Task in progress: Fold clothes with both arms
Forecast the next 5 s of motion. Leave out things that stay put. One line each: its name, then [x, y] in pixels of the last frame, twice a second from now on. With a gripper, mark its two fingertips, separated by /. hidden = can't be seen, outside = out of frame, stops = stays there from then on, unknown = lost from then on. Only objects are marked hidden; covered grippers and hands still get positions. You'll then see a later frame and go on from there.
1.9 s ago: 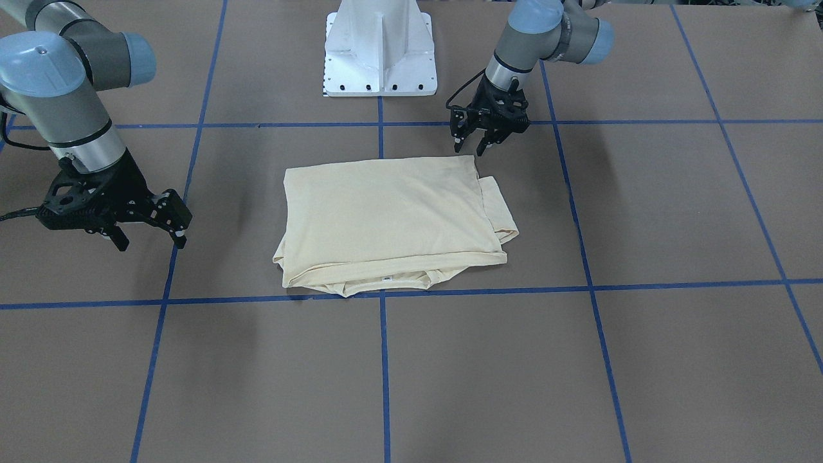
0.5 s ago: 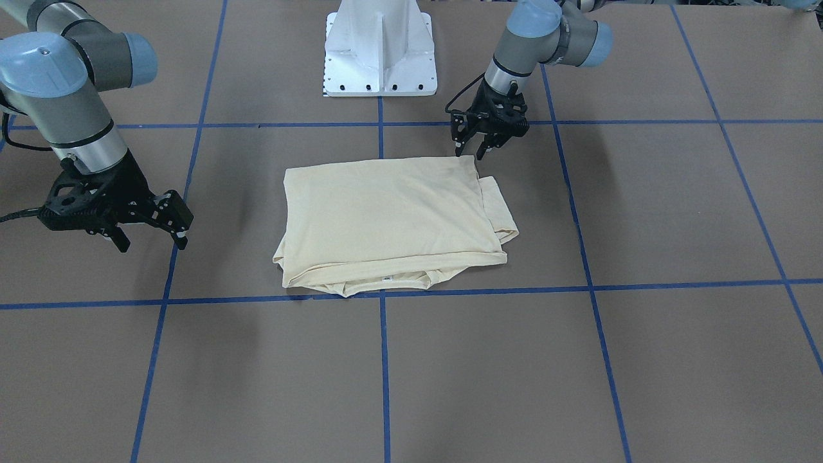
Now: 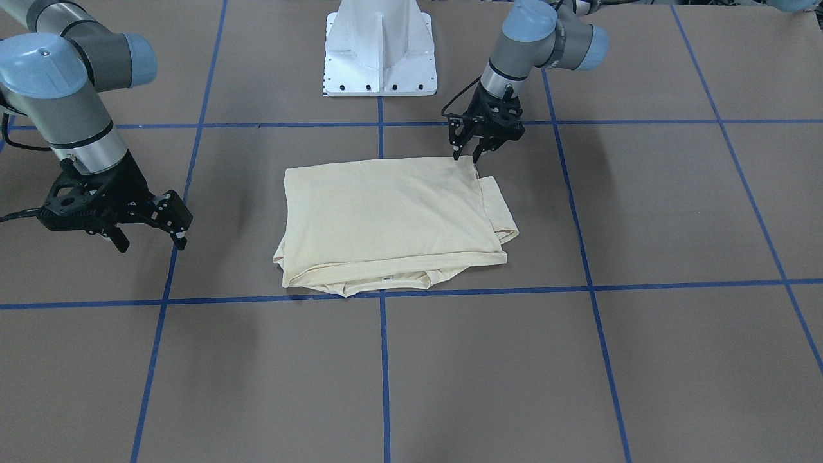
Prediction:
cream shirt: [391, 224] [392, 225] [405, 233] [440, 252] [444, 273] [448, 294] [450, 304] [450, 304] [450, 304] [450, 304] [439, 296]
robot's left gripper: [473, 162]/[455, 159] [462, 164]/[461, 164] [488, 186]/[488, 186] [541, 271]/[541, 271] [510, 360]/[509, 360] [555, 392]/[540, 390] [601, 383]/[546, 370] [602, 377]/[547, 364] stops
robot's right gripper: [182, 246]/[129, 248] [182, 246]/[129, 248] [183, 246]/[130, 248] [184, 245]/[131, 247] [185, 245]/[133, 247] [202, 243]/[151, 246] [291, 244]/[244, 240] [367, 241]/[327, 231] [373, 237]/[357, 233] [379, 240]/[363, 235] [378, 240]/[364, 236]

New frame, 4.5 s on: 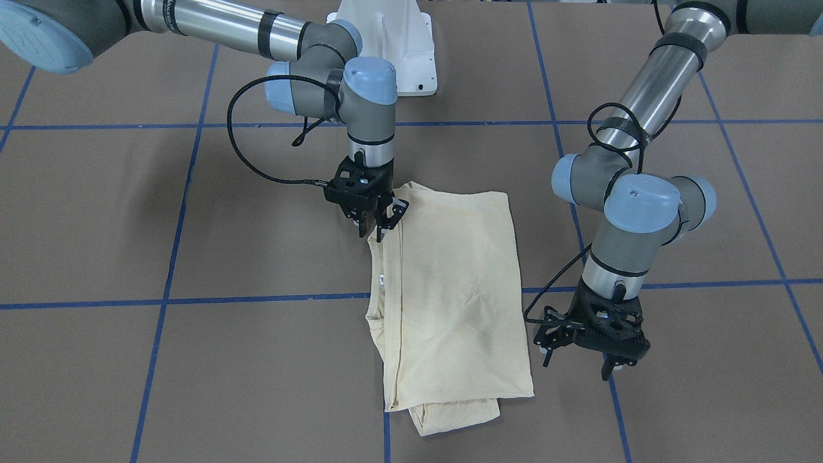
cream shirt: [450, 304] [439, 296] [428, 288] [415, 277] [397, 261] stops
robot's left gripper: [601, 377]/[546, 364] [601, 377]/[546, 363] [600, 376]/[545, 363] [588, 370]/[535, 358] [583, 366]/[530, 353] stops
robot's right gripper: [379, 240]/[363, 235] [378, 240]/[364, 236] [369, 236]/[368, 236] [328, 207]/[327, 207] [326, 193]/[317, 192] [355, 186]/[317, 181] [357, 180]/[327, 178] [350, 179]/[335, 179] [338, 183]/[337, 183] [321, 174]/[317, 174] [339, 163]/[302, 160]

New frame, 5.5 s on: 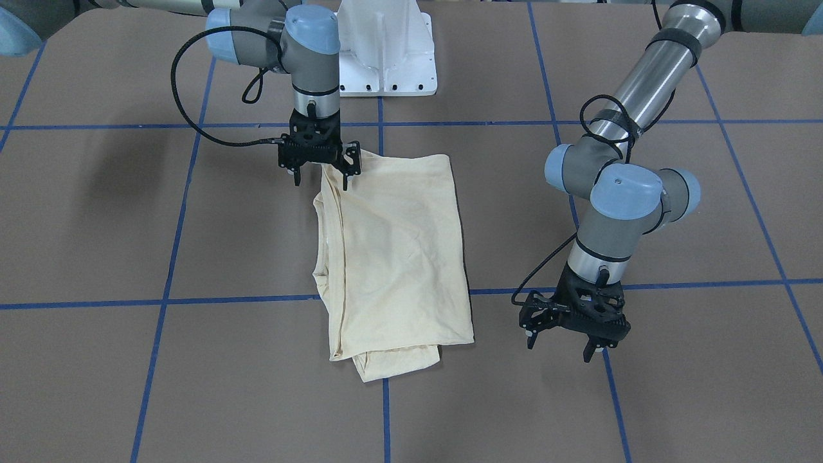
robot's left gripper: [583, 359]/[531, 346] [584, 358]/[533, 345] [584, 357]/[533, 345] [583, 357]/[532, 344] [581, 356]/[531, 343] [554, 330]/[505, 316] [490, 203]/[445, 189] [458, 147]/[418, 138] [456, 153]/[422, 148] [456, 160]/[427, 156] [454, 166]/[430, 165]
robot's right gripper: [343, 187]/[300, 183] [350, 209]/[307, 203] [339, 210]/[296, 205] [313, 212]/[269, 206] [276, 196]/[230, 191] [295, 188]/[248, 185] [285, 168]/[238, 167] [269, 168]/[223, 167] stops

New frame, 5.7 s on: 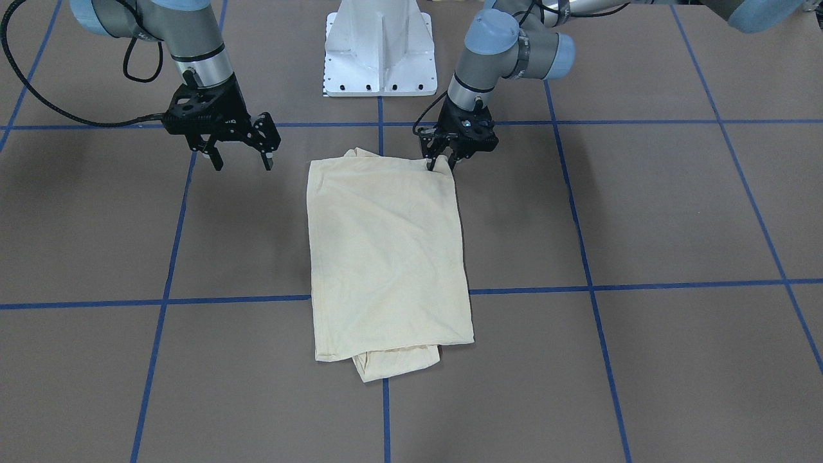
robot's left gripper: [449, 170]/[428, 169] [436, 170]/[435, 169] [435, 169]/[434, 169] [435, 169]/[434, 169] [435, 168]/[434, 168] [435, 168]/[434, 168] [435, 168]/[434, 168] [435, 168]/[434, 168] [434, 168]/[433, 168] stops
robot's right gripper: [268, 168]/[223, 169] [273, 167]/[228, 167] [316, 165]/[277, 158] [354, 165]/[320, 153] [357, 173]/[332, 163] [355, 173]/[332, 163] [357, 172]/[329, 161] [354, 173]/[336, 165] [355, 175]/[338, 167] [348, 174]/[346, 173] [347, 167]/[345, 166]

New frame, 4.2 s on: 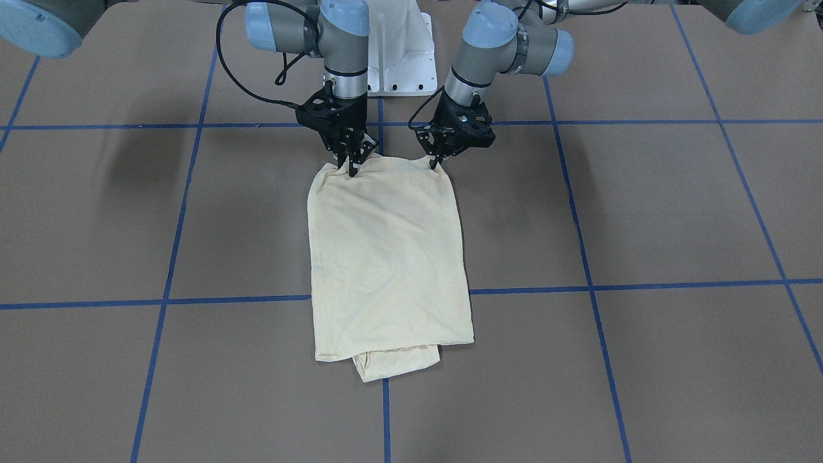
cream shirt: [388, 260] [388, 256] [388, 249] [380, 214] [372, 179] [369, 174] [369, 190] [372, 207] [376, 217] stops
robot's left gripper: [434, 168]/[433, 168] [433, 167]/[432, 167] [424, 147]/[423, 147] [414, 80]/[413, 79] [415, 77]/[414, 77] [418, 95]/[417, 95] [417, 131]/[416, 131] [431, 191]/[430, 191] [449, 232]/[443, 231] [484, 238]/[441, 228] [491, 239]/[445, 227]
robot's right gripper: [353, 175]/[342, 170] [347, 173]/[345, 172] [345, 147]/[343, 146] [340, 68]/[337, 68] [327, 82]/[324, 82] [321, 114]/[318, 113] [320, 149]/[318, 148] [331, 198]/[329, 197] [334, 233]/[321, 229] [348, 230]/[304, 220] [374, 204]/[333, 195]

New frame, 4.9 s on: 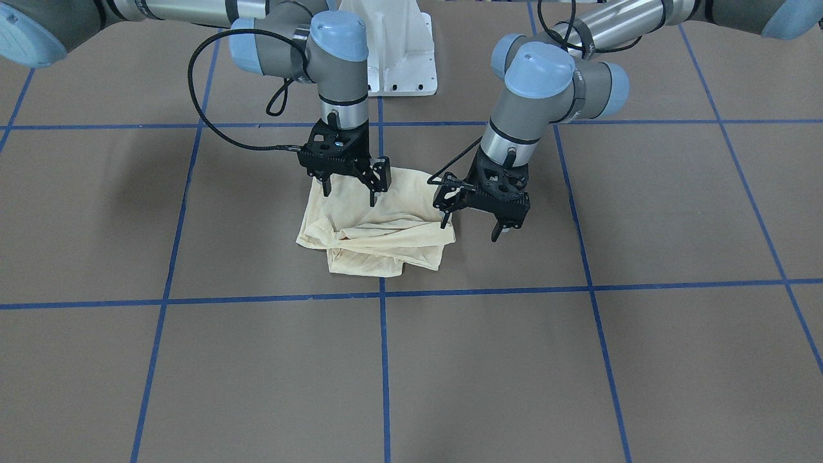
robot's left gripper: [491, 239]/[445, 227] [491, 237]/[444, 225] [492, 235]/[445, 222] [493, 233]/[446, 220] [530, 207]/[481, 193] [637, 179]/[582, 166] [773, 171]/[710, 157] outside/[812, 160] outside outside outside
robot's right gripper: [370, 206]/[328, 196] [384, 217]/[349, 208] [347, 267]/[331, 263] [336, 301]/[314, 295] [248, 257]/[194, 248] [28, 208]/outside outside outside outside outside outside

